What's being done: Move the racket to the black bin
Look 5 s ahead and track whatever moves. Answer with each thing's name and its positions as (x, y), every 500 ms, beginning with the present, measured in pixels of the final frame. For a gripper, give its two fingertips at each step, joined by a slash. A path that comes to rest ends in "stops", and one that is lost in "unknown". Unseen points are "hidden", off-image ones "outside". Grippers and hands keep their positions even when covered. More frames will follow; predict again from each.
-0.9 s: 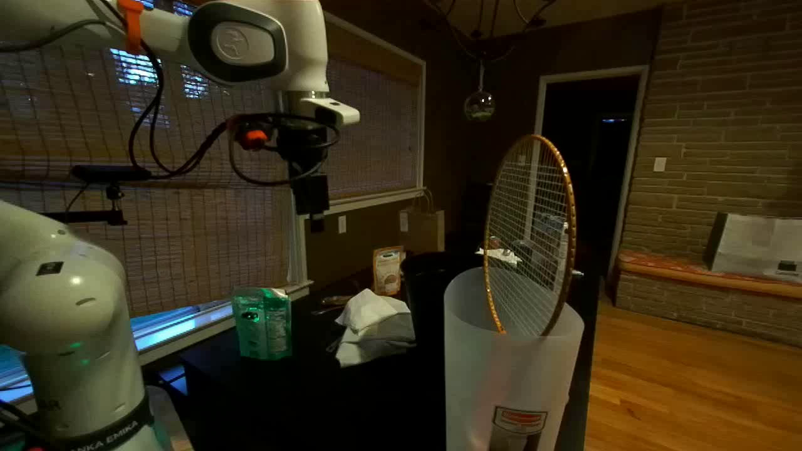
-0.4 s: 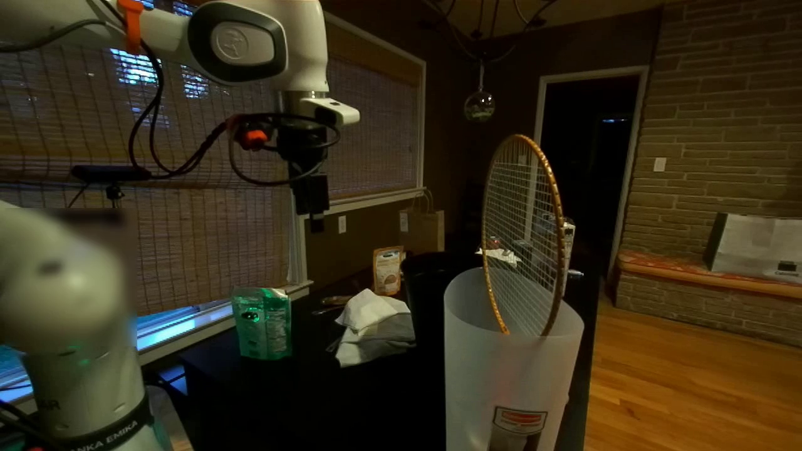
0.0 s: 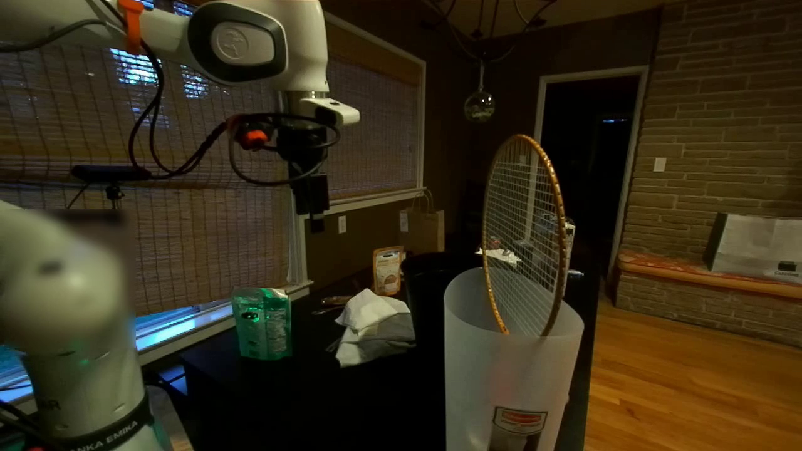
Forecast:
orange badminton racket: (524, 257) (529, 257) (530, 257) (526, 257) (525, 257) (526, 257) (529, 257) (531, 256) (533, 255) (535, 254) (534, 213)
gripper: (319, 232)/(306, 216) (356, 204)/(347, 186) (444, 111)/(437, 97) (467, 107)/(468, 93) (538, 109)/(557, 93) (555, 131)/(592, 114) (526, 159)/(591, 140) (527, 154)/(591, 140) (532, 169)/(577, 161) (523, 175)/(533, 174) (523, 141)/(525, 140)

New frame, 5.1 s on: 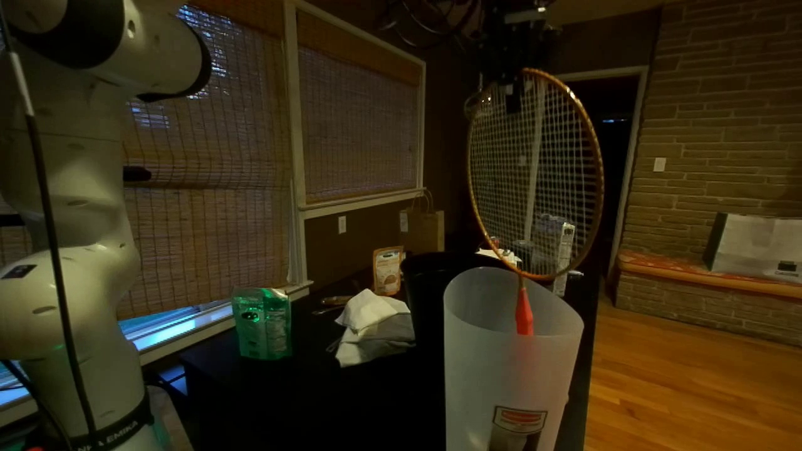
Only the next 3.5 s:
orange badminton racket: (534, 199) (516, 145) (489, 93) (456, 37) (447, 90) (453, 146) (460, 201) (464, 238)
gripper: (517, 109)/(519, 109) (486, 31)/(488, 30) (462, 4)/(464, 3) outside (429, 15)/(430, 15) (469, 94)/(471, 93) (476, 155)/(478, 155) (460, 187)/(467, 186)

